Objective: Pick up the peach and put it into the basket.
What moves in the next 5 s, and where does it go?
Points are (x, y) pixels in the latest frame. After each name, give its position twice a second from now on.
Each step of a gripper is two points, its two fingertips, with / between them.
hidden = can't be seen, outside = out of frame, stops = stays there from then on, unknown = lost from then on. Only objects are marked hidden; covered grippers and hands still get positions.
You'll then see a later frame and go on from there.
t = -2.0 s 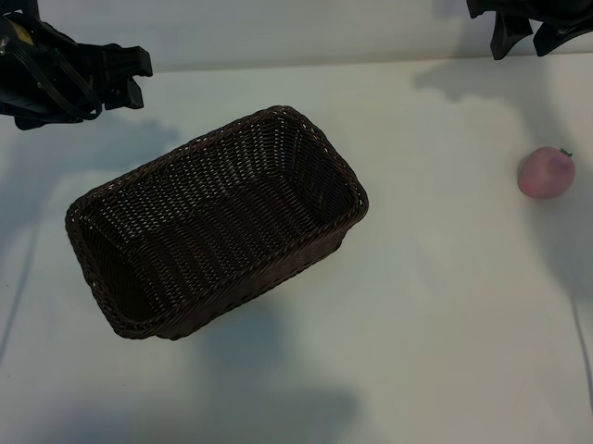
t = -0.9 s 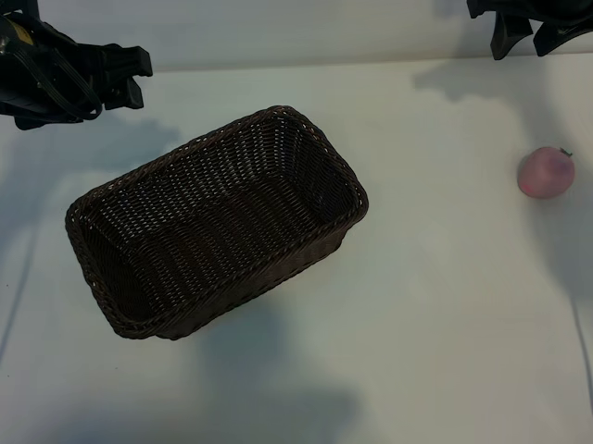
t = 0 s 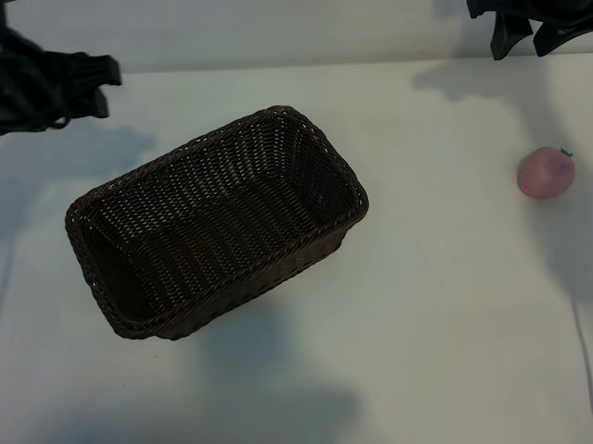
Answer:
dark brown wicker basket: (217, 223) (217, 223) (217, 223) (217, 223) (217, 223) (217, 223) (218, 223) (220, 223) (222, 223) (224, 224) (250, 239)
robot's left gripper: (48, 116)/(101, 106) (9, 219)/(63, 200) (38, 264)/(87, 240) (83, 270)/(126, 248) (94, 279)/(135, 257) (95, 277)/(136, 255) (95, 277)/(135, 256) (113, 272)/(121, 267) (115, 270)/(122, 266) (116, 270)/(123, 266) (138, 266)/(144, 263)

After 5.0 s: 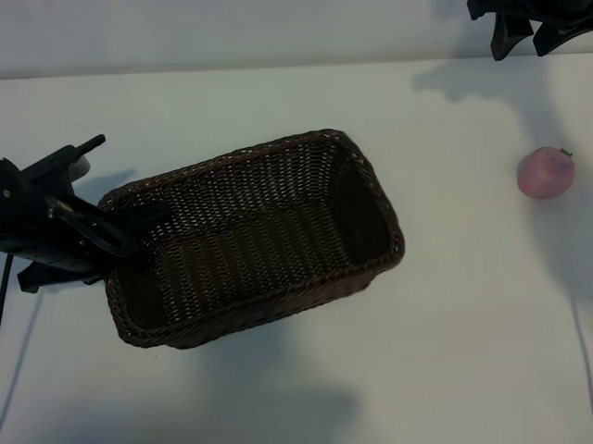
dark brown wicker basket: (250, 239) (264, 182) (283, 157) (310, 136) (327, 150) (344, 164) (346, 164) (345, 165) stops
robot's left gripper: (138, 266)/(144, 263) (143, 207)/(150, 204) (164, 169)/(171, 166) (221, 141)/(227, 139) (247, 155)/(253, 153) (247, 161)/(253, 160) (247, 161)/(253, 160) (244, 162)/(250, 160) (244, 162)/(250, 161) (243, 168)/(249, 166) (232, 162)/(262, 153)

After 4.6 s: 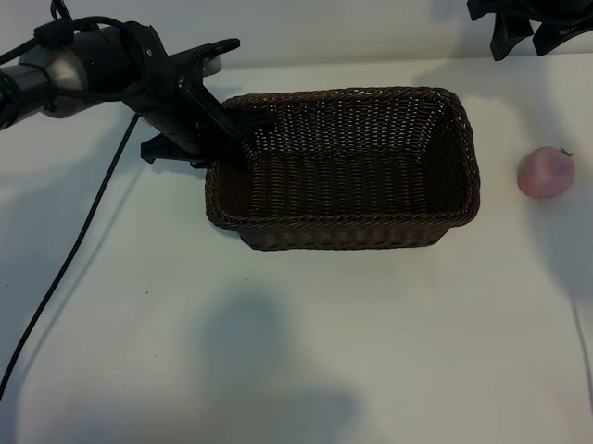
pink peach: (546, 173) (546, 173) (546, 173) (546, 173) (546, 173) (546, 173) (546, 173) (546, 174) (546, 176) (554, 149) (567, 123)
robot's left gripper: (243, 168)/(249, 166) (229, 159)/(263, 150) (181, 117)/(225, 111) (158, 88)/(204, 83) stops
robot's right gripper: (496, 54)/(534, 50) (496, 54)/(534, 50) (496, 54)/(534, 50) (505, 44)/(544, 39) (546, 62)/(586, 58) (537, 137)/(574, 136) (530, 166)/(566, 164) (530, 173)/(556, 172) (543, 179)/(546, 179) (562, 143)/(565, 143) (580, 117)/(584, 117)

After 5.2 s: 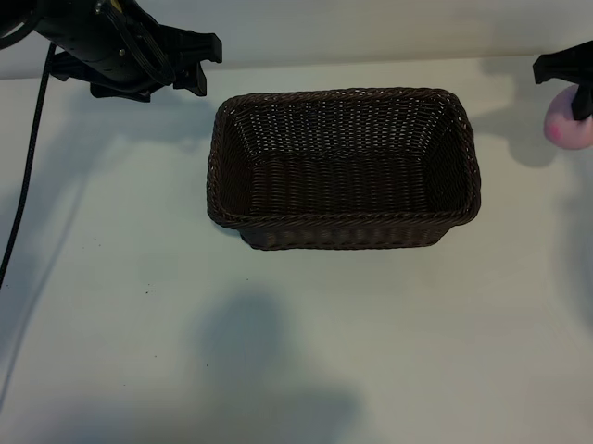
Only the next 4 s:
pink peach: (573, 117) (519, 124) (463, 144) (408, 164) (353, 184) (355, 195) (358, 205) stops
robot's right gripper: (578, 113)/(581, 113) (518, 121)/(521, 121) (425, 134)/(428, 133) (362, 143)/(364, 142) (346, 174)/(357, 170) (336, 147)/(372, 133) (423, 116)/(461, 106) (471, 113)/(510, 104) (471, 113)/(511, 104)

